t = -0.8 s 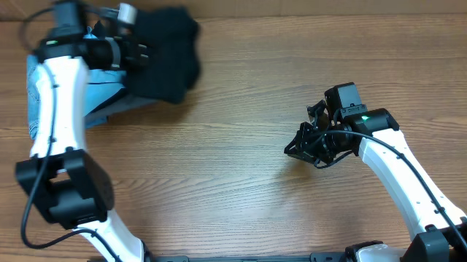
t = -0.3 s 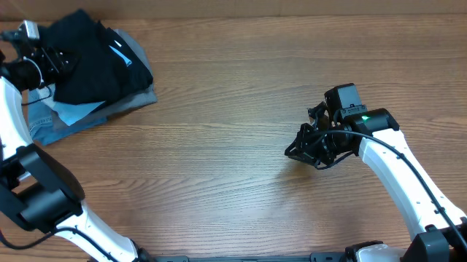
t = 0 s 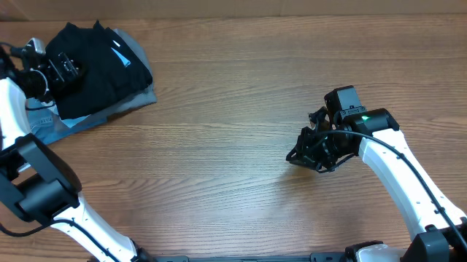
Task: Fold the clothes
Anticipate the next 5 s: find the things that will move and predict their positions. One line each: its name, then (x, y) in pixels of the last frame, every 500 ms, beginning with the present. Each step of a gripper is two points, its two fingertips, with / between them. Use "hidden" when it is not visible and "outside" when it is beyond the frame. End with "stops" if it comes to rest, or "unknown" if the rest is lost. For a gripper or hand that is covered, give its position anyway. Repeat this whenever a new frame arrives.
robot's left gripper: (64, 85)/(84, 66) outside/(2, 46) (118, 71)/(171, 87) (136, 124)/(191, 142) (117, 147)/(173, 162) stops
robot's right gripper: (288, 160)/(290, 162) (288, 155)/(292, 157) (300, 109)/(333, 105) (312, 119)/(348, 109) (311, 126)/(347, 118) (310, 134)/(346, 128) (322, 128)/(363, 121) (336, 133)/(381, 123) (327, 154)/(367, 145) (321, 156)/(359, 147) (314, 157)/(350, 149)

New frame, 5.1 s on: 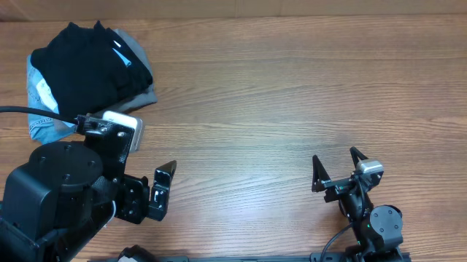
robot's left gripper: (117, 145)/(173, 160) (117, 145)/(173, 160) (117, 145)/(173, 160) (95, 137)/(154, 142) (80, 123)/(140, 129) (85, 148)/(139, 150) (109, 157)/(155, 161) (125, 156)/(166, 160) (131, 155)/(170, 158) stops

